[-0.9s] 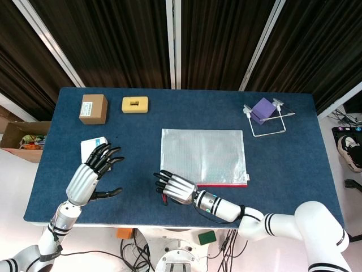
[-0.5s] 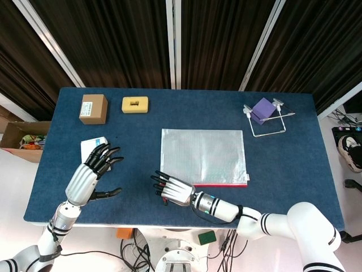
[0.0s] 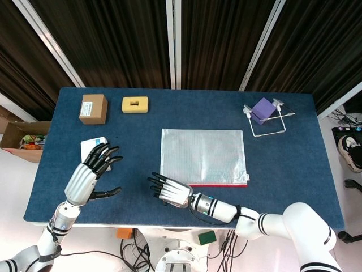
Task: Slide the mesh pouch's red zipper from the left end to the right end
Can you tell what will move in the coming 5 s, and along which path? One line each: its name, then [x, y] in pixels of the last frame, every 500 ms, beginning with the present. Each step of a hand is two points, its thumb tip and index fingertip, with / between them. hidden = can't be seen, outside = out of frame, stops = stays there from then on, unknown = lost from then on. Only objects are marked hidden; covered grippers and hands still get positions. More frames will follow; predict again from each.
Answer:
mesh pouch with red zipper: [203, 158] [203, 158] [203, 158] [205, 160] [206, 160] [206, 160] [205, 160] [205, 160] [202, 160] [197, 160] [193, 159]
left robot hand: [120, 189]/[123, 158] [119, 188]/[120, 157] [115, 186]/[114, 154] [117, 186]/[118, 156] [152, 188]/[158, 165] [163, 186]/[168, 167] [170, 186]/[175, 169] [172, 186]/[176, 171] [170, 182]/[171, 174] [168, 177]/[167, 172] [162, 171]/[161, 166]
right robot hand: [165, 205]/[154, 195] [162, 205]/[152, 196] [160, 203]/[153, 194] [173, 194]/[168, 186] [171, 188]/[166, 180] [170, 186]/[165, 179] [170, 185]/[165, 178] [172, 186]/[166, 177] [176, 187]/[171, 178] [182, 187]/[176, 179] [186, 186]/[181, 179]

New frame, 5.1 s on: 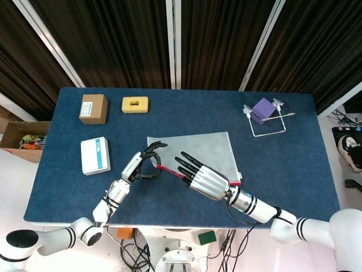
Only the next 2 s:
mesh pouch with red zipper: [193, 159] [186, 153] [186, 151] [188, 157] [188, 157]
left robot hand: [161, 169]/[159, 165] [148, 161]/[146, 156] [142, 160]/[140, 155] [141, 164]/[144, 144] [107, 164]/[109, 139]
right robot hand: [187, 186]/[182, 178] [219, 187]/[215, 179] [246, 189]/[244, 180] [234, 192]/[232, 182] [253, 196]/[240, 162]

